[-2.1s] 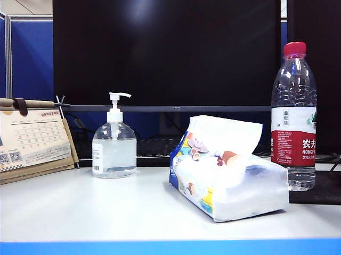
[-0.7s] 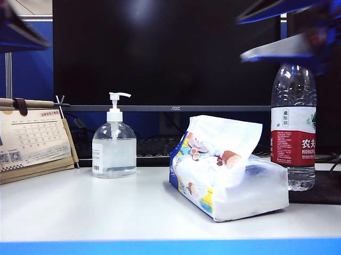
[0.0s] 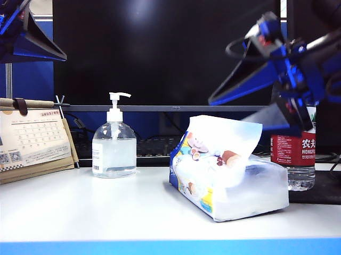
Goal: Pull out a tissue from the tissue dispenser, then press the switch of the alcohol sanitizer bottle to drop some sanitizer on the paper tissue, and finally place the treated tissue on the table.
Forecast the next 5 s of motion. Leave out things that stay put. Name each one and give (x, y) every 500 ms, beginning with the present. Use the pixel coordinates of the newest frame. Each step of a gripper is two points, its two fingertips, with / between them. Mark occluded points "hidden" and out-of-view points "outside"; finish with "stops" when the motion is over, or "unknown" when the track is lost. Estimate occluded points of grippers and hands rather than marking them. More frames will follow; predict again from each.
white paper tissue: (226, 136) (222, 135) (214, 139) (216, 141) (225, 129) (234, 127) (237, 144) (231, 143) (224, 142) (218, 123) (200, 80)
soft printed tissue pack: (226, 180) (226, 180) (226, 181) (226, 182) (228, 166) (229, 162) (229, 179) stops
robot's left gripper: (63, 58)/(63, 58) (70, 86)/(70, 86) (72, 88)/(72, 88) stops
robot's right gripper: (208, 102)/(228, 132) (203, 133)/(215, 150) (217, 168)/(223, 175) (212, 175)/(219, 182) (209, 162)/(210, 164) (207, 123)/(208, 125) (215, 146)/(230, 159) (224, 150)/(226, 151) (218, 165)/(221, 168) (208, 141)/(209, 143) (206, 31)/(207, 34)

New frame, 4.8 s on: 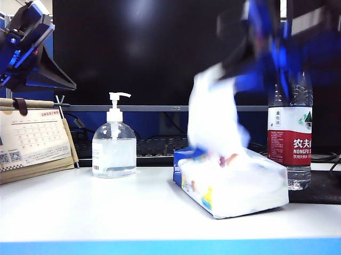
white paper tissue: (214, 110) (184, 46) (166, 41) (157, 77) (151, 83) (147, 89) (142, 95) (138, 102) stops
robot's left gripper: (74, 87)/(74, 87) (76, 78)/(76, 78) (82, 59)/(82, 59) (86, 48)/(86, 48) (100, 68)/(100, 68) (104, 73)/(104, 73) (112, 76)/(112, 76) (114, 82)/(114, 82) (117, 72)/(117, 72) (120, 86)/(120, 86) (121, 86)/(121, 86)
robot's right gripper: (206, 89)/(208, 91) outside (172, 3)/(173, 6) (158, 45)/(159, 47) (155, 48)/(156, 50) (149, 56)/(150, 58) (148, 68)/(149, 70) (147, 83)/(148, 85) stops

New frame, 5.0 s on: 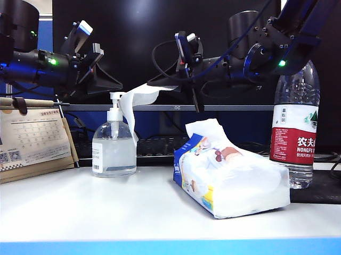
white paper tissue: (139, 102) (140, 102) (141, 103) (143, 105) (143, 105) (143, 104) (148, 98) (159, 71) (161, 31) (178, 17) (215, 87)
clear sanitizer pump bottle: (114, 142) (115, 143) (118, 143) (121, 143) stops
robot's left gripper: (120, 86)/(120, 86) (121, 93)/(121, 93) (122, 95)/(122, 95) (123, 97)/(123, 97) (125, 101)/(125, 101) (123, 95)/(123, 95) (96, 71)/(96, 71) (45, 4)/(45, 4) outside outside outside
robot's right gripper: (147, 83)/(148, 84) (147, 83)/(148, 84) (147, 83)/(148, 84) (147, 83)/(148, 84) (147, 83)/(148, 84) (148, 83)/(148, 84) (147, 76)/(148, 78) (160, 40)/(161, 42) outside outside (223, 22)/(224, 25)

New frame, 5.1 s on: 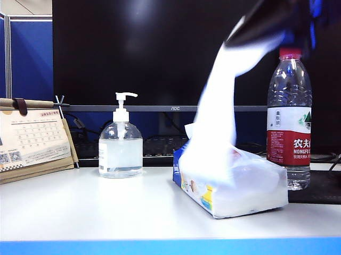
white paper tissue: (221, 109) (162, 116) (116, 161) (95, 153) (90, 145) (72, 174) (52, 202) stops
robot's right gripper: (222, 41)/(223, 43) (138, 49)/(140, 52) (112, 114)/(114, 115) (107, 91)/(109, 93) (93, 82)/(95, 83) (94, 90)/(136, 112) (95, 66)/(133, 92) outside outside outside outside

